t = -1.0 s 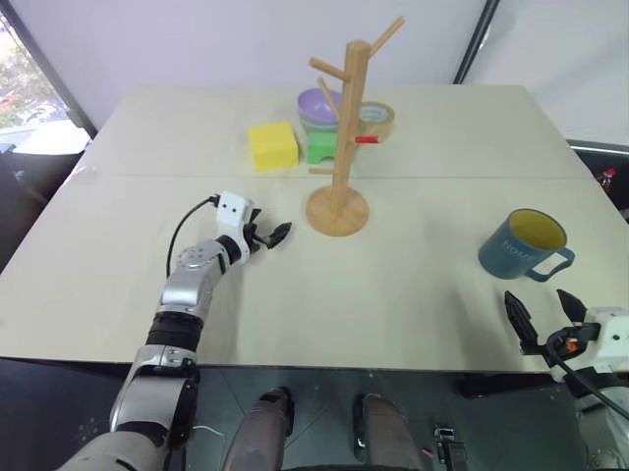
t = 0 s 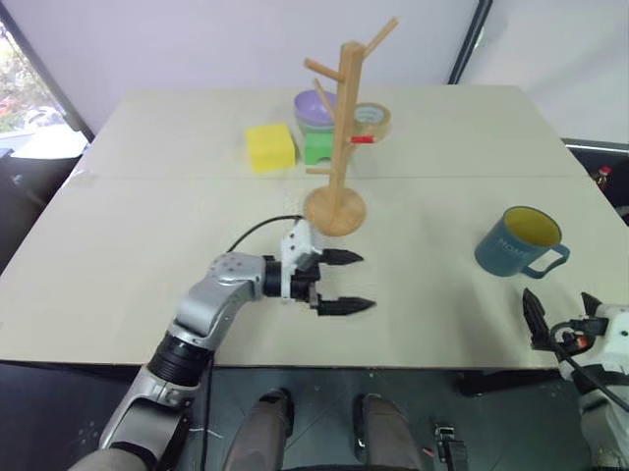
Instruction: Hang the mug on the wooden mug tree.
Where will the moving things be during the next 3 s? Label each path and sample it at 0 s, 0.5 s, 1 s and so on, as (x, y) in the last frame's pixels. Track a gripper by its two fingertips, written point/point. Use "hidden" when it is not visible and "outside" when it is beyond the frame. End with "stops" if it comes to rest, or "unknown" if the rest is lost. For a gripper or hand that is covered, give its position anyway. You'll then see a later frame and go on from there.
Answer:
blue mug with yellow interior: (521, 242) (521, 242) (516, 240) (477, 224) (383, 184) (355, 166) (339, 172)
left gripper: (365, 259)/(376, 303) (392, 267)/(400, 318) (377, 261)/(387, 309) (341, 236)/(355, 277) (293, 196)/(314, 233) (288, 188)/(309, 226) (286, 170)/(309, 209)
right gripper: (526, 287)/(582, 292) (533, 268)/(556, 277) (531, 260)/(538, 260) (503, 228)/(509, 226) (408, 171)/(412, 166) (379, 151)/(382, 146) (361, 157)/(364, 151)

